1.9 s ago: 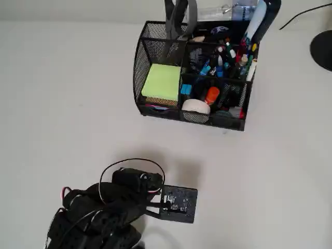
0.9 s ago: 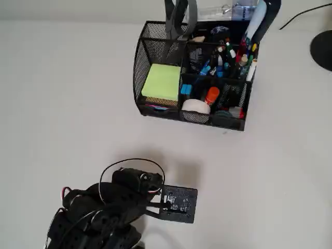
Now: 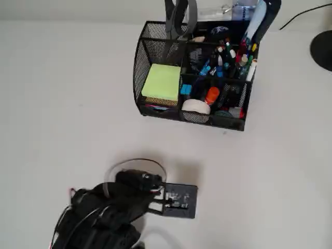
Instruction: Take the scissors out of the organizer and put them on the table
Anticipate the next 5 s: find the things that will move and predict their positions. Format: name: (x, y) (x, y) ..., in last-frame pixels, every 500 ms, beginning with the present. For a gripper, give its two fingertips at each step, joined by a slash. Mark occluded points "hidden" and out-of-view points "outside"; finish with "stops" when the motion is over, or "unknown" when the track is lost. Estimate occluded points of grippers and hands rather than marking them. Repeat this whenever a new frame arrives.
black robot gripper: (143, 188)/(145, 182) (146, 126)/(145, 120) (177, 59)/(173, 53) (198, 48)/(192, 40) (200, 43)/(188, 30) (196, 28)/(179, 13) (192, 29)/(178, 14) (181, 26)/(173, 9) (177, 26)/(175, 8) (176, 25)/(178, 9) (181, 25)/(183, 13)

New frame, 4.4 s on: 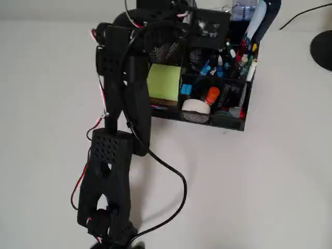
grey-handled scissors: (175, 31) (176, 31) (177, 31) (177, 29) (178, 22) (187, 35) (211, 100) (187, 134) (192, 164) (195, 166) (195, 166)
black robot gripper: (175, 25)/(176, 8) (181, 25)/(183, 12) (183, 23)/(184, 15) (183, 18)/(184, 13) (174, 8)/(175, 3) (168, 14)/(169, 7) (177, 51)/(177, 42) (147, 105)/(144, 99) (154, 147)/(152, 142) (153, 136)/(150, 129) (139, 146)/(136, 139)

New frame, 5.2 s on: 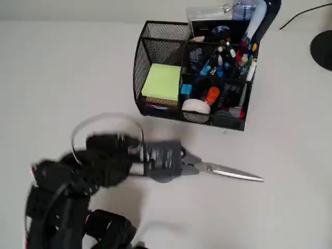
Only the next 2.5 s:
black robot gripper: (130, 159)/(129, 152) (132, 171)/(132, 164) (135, 183)/(135, 176) stops

